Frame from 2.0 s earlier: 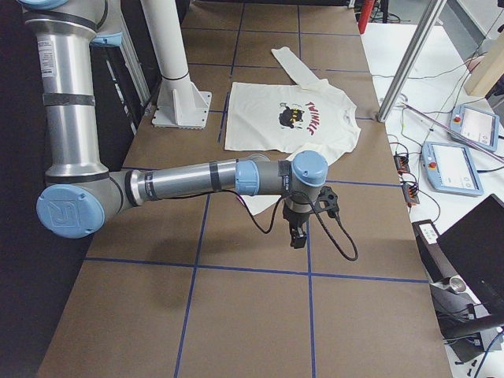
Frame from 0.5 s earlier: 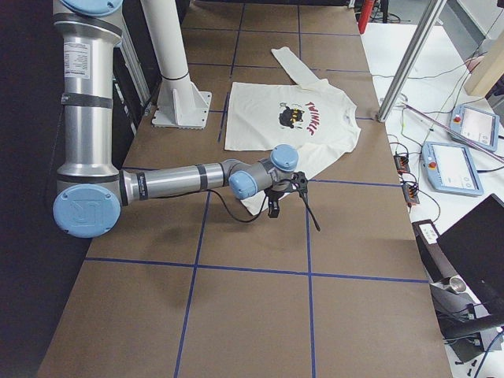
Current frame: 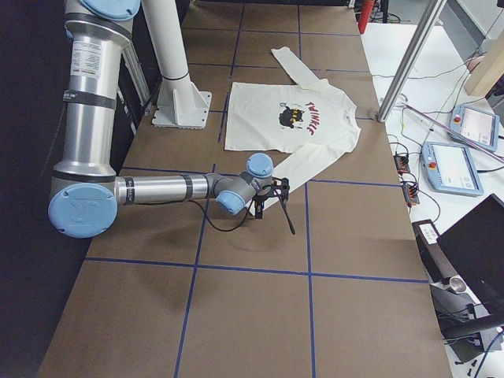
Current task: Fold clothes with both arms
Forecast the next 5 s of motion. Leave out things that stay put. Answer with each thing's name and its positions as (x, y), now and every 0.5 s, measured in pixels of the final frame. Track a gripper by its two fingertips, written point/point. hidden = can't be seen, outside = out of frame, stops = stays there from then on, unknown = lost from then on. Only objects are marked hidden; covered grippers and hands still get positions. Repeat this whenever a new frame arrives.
robot's left gripper: (292, 2)/(287, 4) (292, 2)/(287, 4) (292, 1)/(287, 3) (292, 0)/(287, 3) outside/(287, 3) outside/(287, 2) outside/(287, 3) (291, 3)/(286, 6) (289, 24)/(286, 29) (286, 44)/(285, 49) (290, 45)/(289, 50)
robot's right gripper: (260, 196)/(259, 215) (258, 201)/(257, 219) (256, 208)/(255, 217) (256, 204)/(256, 204) (277, 164)/(277, 164) (302, 99)/(302, 99) (292, 76)/(291, 77) (291, 68)/(289, 75) (299, 77)/(293, 93) (303, 111)/(294, 129) (303, 120)/(294, 137)

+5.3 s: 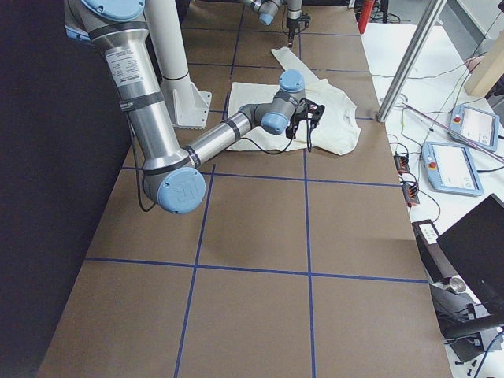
robot's left gripper: (290, 47)/(290, 49) (290, 46)/(289, 49) (288, 47)/(287, 50) (286, 49)/(286, 50) (282, 47)/(282, 48) (289, 49)/(289, 49) (296, 90)/(296, 91) (296, 122)/(296, 123) (293, 117)/(295, 119) (285, 84)/(287, 86) (279, 66)/(281, 67)
robot's right gripper: (303, 120)/(294, 137) (303, 120)/(294, 138) (303, 119)/(294, 137) (303, 118)/(294, 136) (302, 116)/(293, 134) (300, 126)/(290, 146) (296, 139)/(287, 160) (294, 142)/(286, 163) (291, 139)/(282, 160) (270, 132)/(261, 150) (241, 137)/(233, 151)

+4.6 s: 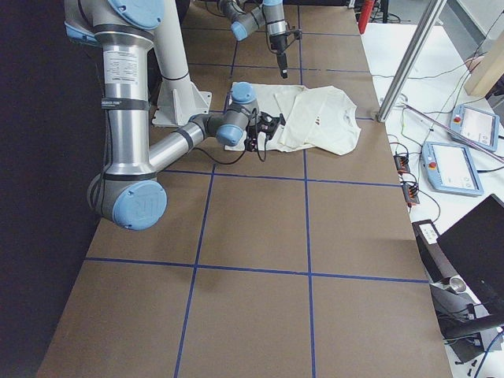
robot's left gripper: (284, 77)/(285, 79) (279, 65)/(280, 67) (278, 66)/(280, 67) (277, 66)/(280, 67) (277, 66)/(279, 67) (274, 69)/(277, 71) (254, 79)/(257, 83) (239, 78)/(242, 84) (234, 79)/(237, 84) stops
robot's right gripper: (264, 133)/(255, 150) (237, 138)/(229, 152) (230, 142)/(222, 153) (229, 143)/(224, 150) (227, 148)/(227, 148) (227, 143)/(227, 143) stops

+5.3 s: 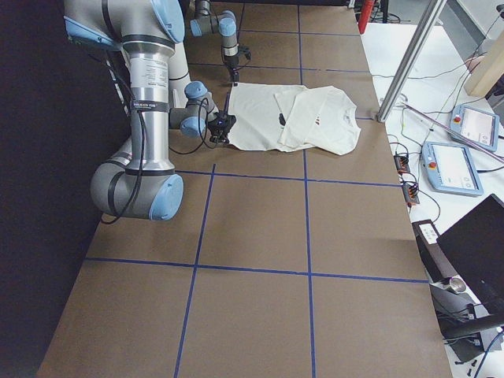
cream long-sleeve shirt: (291, 118) (291, 118) (291, 118) (284, 117) (280, 115) (292, 117) (301, 119) (305, 119) stops
robot's left gripper: (233, 81)/(236, 86) (234, 83)/(235, 86) (234, 84)/(234, 84) (229, 74)/(229, 75) (224, 66)/(224, 66) (259, 67)/(259, 67) (292, 73)/(292, 73) (309, 79)/(309, 79) (317, 79)/(317, 79) stops
robot's right gripper: (228, 142)/(228, 143) (228, 142)/(228, 143) (228, 142)/(228, 143) (220, 137)/(220, 137) (217, 129)/(217, 129) (251, 134)/(251, 134) (291, 142)/(291, 142) (314, 145)/(314, 145) (318, 148)/(318, 148) stops

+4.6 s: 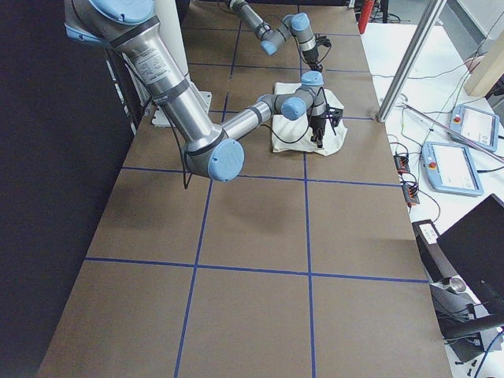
cream long-sleeve shirt: (309, 119) (309, 119) (309, 120) (309, 120) (309, 120) (309, 120) (309, 120) (308, 119) (297, 121) (275, 126) (252, 132)
robot's left gripper: (319, 80)/(319, 80) (320, 79)/(320, 80) (320, 79)/(321, 80) (320, 77)/(322, 78) (320, 77)/(322, 78) (321, 77)/(322, 78) (321, 77)/(322, 78) (321, 77)/(323, 78) (323, 74)/(325, 74) (313, 72)/(315, 73) (292, 72)/(294, 72)
robot's right gripper: (320, 147)/(320, 147) (321, 149)/(321, 149) (323, 143)/(322, 145) (304, 134)/(301, 140) (285, 138)/(278, 146) (281, 141)/(273, 149) (278, 144)/(270, 151) (274, 146)/(272, 148) (251, 132)/(251, 132) (194, 118)/(194, 119) (200, 117)/(192, 126)

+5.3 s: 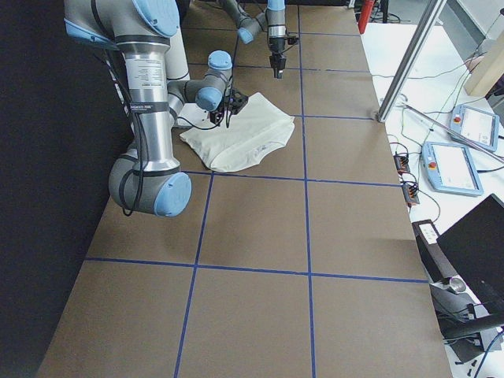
cream long-sleeve shirt: (239, 135) (239, 135) (239, 135) (240, 134) (244, 132) (261, 124) (274, 118) (278, 118) stops
robot's left gripper: (277, 79)/(280, 79) (259, 90)/(264, 94) (253, 93)/(258, 98) (252, 96)/(255, 99) (258, 94)/(258, 94) (280, 84)/(280, 84) (318, 89)/(318, 89) (312, 79)/(316, 81) (301, 68)/(304, 68) stops
robot's right gripper: (229, 113)/(217, 126) (259, 116)/(249, 131) (262, 112)/(253, 127) (263, 108)/(254, 124) (263, 109)/(254, 124) (264, 109)/(255, 125) (266, 103)/(257, 119) (261, 104)/(253, 119) (248, 113)/(243, 126) (240, 128)/(237, 140) (236, 133)/(234, 145)

